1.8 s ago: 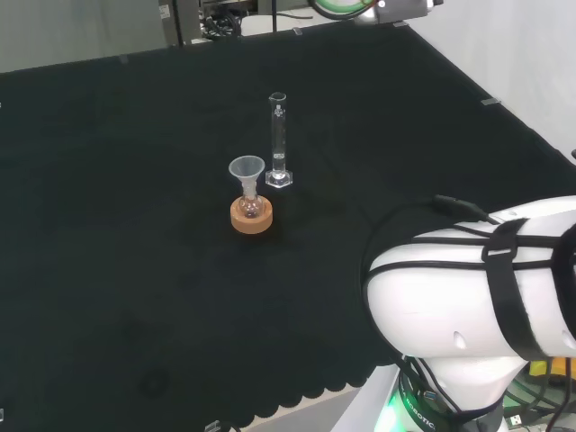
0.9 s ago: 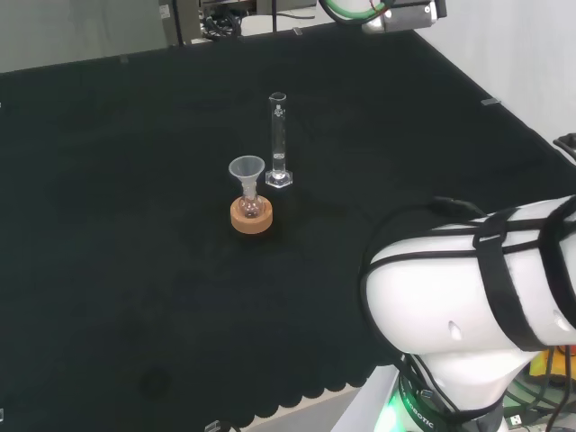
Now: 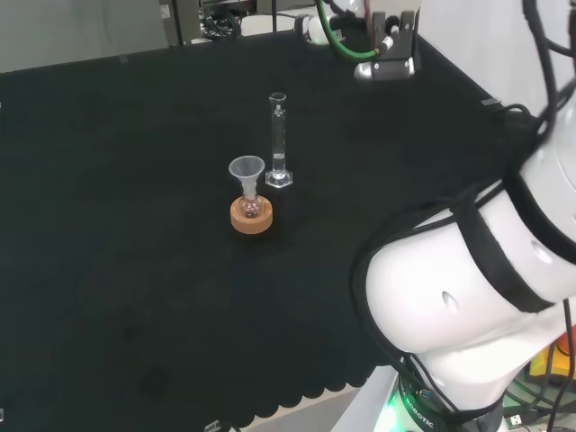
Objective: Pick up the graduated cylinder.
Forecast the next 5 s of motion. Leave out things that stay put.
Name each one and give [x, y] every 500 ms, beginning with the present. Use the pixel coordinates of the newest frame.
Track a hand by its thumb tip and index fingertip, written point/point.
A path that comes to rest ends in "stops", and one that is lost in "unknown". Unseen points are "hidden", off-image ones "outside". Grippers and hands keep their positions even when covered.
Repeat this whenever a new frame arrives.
robot hand: [297, 25]/[317, 2] [296, 46]/[314, 20] [295, 66]/[311, 38] [296, 88]/[308, 57] [303, 119]/[310, 86] [300, 134]/[303, 95] [290, 138]/[291, 99] [282, 141]/[282, 104] [277, 144]/[275, 105] [274, 146]/[271, 107] [274, 147]/[271, 111]

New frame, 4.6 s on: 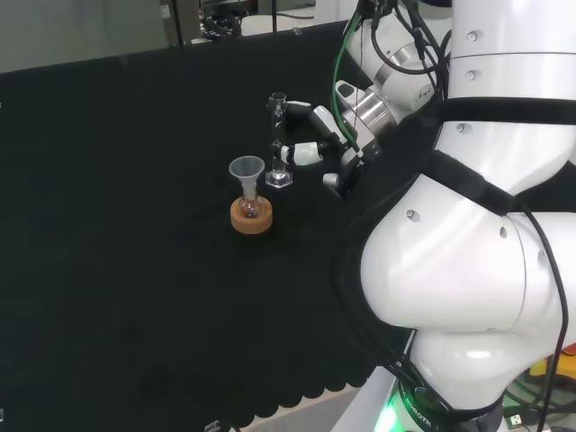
glass graduated cylinder: [279, 141] [279, 141] [279, 141] [279, 141] [279, 141] [279, 139] [280, 138] [285, 129] [295, 123] [298, 121] [308, 116]
robot hand: [274, 147]/[270, 107] [274, 148]/[271, 112] [272, 147]/[270, 112] [271, 148]/[269, 117] [271, 150]/[267, 121] [273, 143]/[267, 123] [274, 141]/[268, 121] [277, 134]/[275, 112] [285, 127]/[284, 106] [290, 126]/[285, 107] [300, 122]/[292, 104]

